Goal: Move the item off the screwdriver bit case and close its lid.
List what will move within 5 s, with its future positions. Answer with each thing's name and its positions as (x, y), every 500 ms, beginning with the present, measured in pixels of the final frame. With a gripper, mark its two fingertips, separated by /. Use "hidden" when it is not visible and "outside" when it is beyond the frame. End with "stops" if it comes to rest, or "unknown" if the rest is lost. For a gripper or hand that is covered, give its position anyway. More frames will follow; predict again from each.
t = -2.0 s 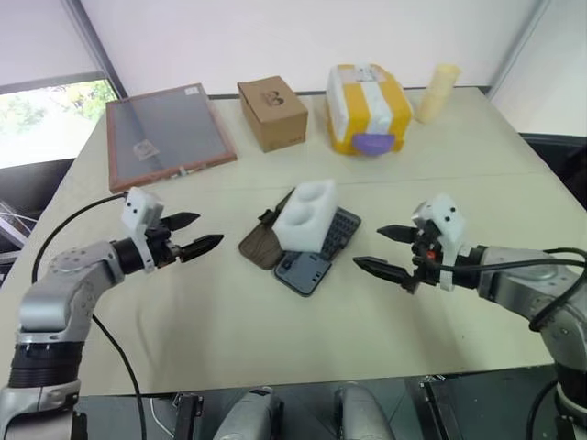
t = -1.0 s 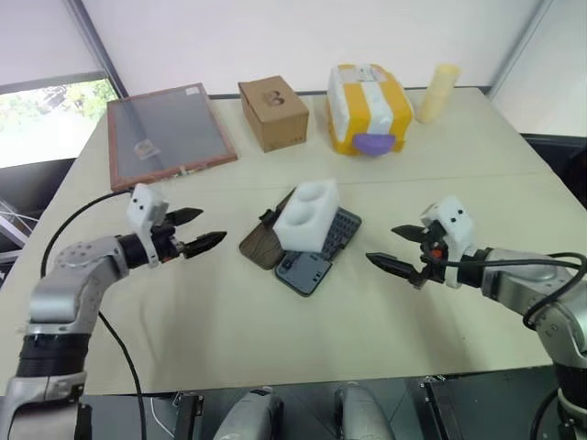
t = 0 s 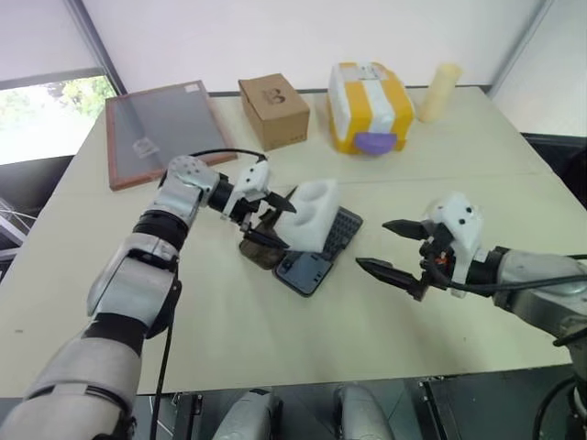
white foam block: (305, 215) (304, 214) (273, 166) (200, 175) (158, 210) stops
dark screwdriver bit case: (299, 240) (299, 240) (299, 240) (299, 240) (299, 240) (299, 240) (299, 240) (308, 251) (332, 279) (337, 280) (337, 279)
left gripper: (290, 247)/(297, 212) (293, 256)/(295, 219) (283, 200)/(273, 186) (207, 210)/(195, 188) (159, 238)/(145, 205) (250, 184)/(233, 152) (259, 236)/(238, 213) (269, 239)/(266, 233) (301, 238)/(298, 234) (304, 238)/(302, 235) (300, 235)/(294, 202)
right gripper: (355, 259)/(382, 224) (353, 256)/(382, 220) (351, 257)/(380, 224) (345, 262)/(371, 230) (338, 265)/(364, 234) (351, 244)/(380, 214) (356, 238)/(388, 211) (370, 252)/(400, 223) (402, 286)/(427, 253) (409, 290)/(435, 256) (405, 288)/(430, 256)

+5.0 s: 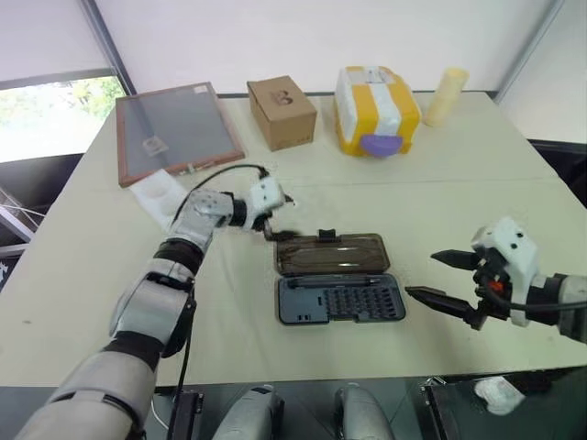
dark screwdriver bit case: (337, 279) (331, 279) (334, 280) (333, 280) (328, 282) (328, 282) (328, 282) (328, 282) (327, 282) (323, 283) (323, 276)
left gripper: (300, 235)/(294, 202) (292, 285)/(286, 274) (293, 308)/(291, 304) (299, 305)/(296, 301) (294, 304)/(292, 301) (295, 303)/(293, 300) (295, 302)/(293, 299) (293, 299)/(291, 296) (290, 297)/(287, 294) (287, 297)/(284, 294) (283, 290)/(280, 287)
right gripper: (405, 288)/(430, 256) (384, 227)/(411, 202) (356, 240)/(376, 213) (347, 241)/(359, 225) (349, 247)/(350, 238) (340, 231)/(340, 227) (345, 210)/(349, 199) (337, 230)/(347, 206) (335, 251)/(342, 231) (334, 250)/(334, 238) (337, 231)/(336, 225)

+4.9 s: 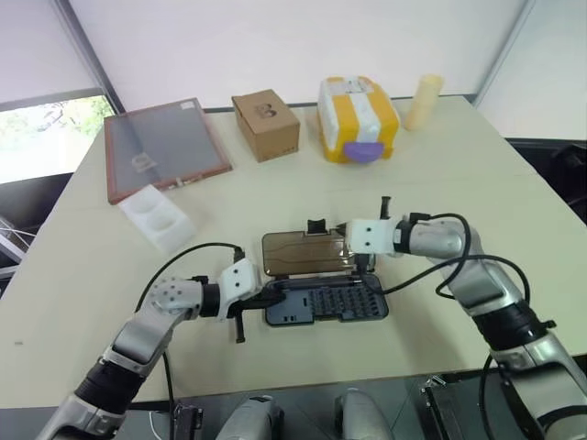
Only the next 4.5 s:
dark screwdriver bit case: (323, 277) (323, 271) (323, 268) (323, 267) (325, 266) (331, 283) (332, 287) (332, 287) (328, 289) (327, 291)
left gripper: (286, 297)/(283, 294) (269, 261)/(267, 258) (270, 244)/(268, 240) (280, 233)/(278, 230) (283, 228)/(280, 225) (304, 208)/(301, 205) (315, 221)/(313, 218) (317, 248)/(315, 245) (312, 265)/(311, 261) (310, 270)/(308, 266)
right gripper: (337, 232)/(336, 226) (339, 227)/(338, 221) (341, 224)/(340, 219) (348, 233)/(339, 209) (393, 267)/(407, 218) (358, 320)/(383, 266) (332, 331)/(340, 315) (324, 314)/(327, 310) (320, 317)/(323, 312) (318, 320)/(320, 315)

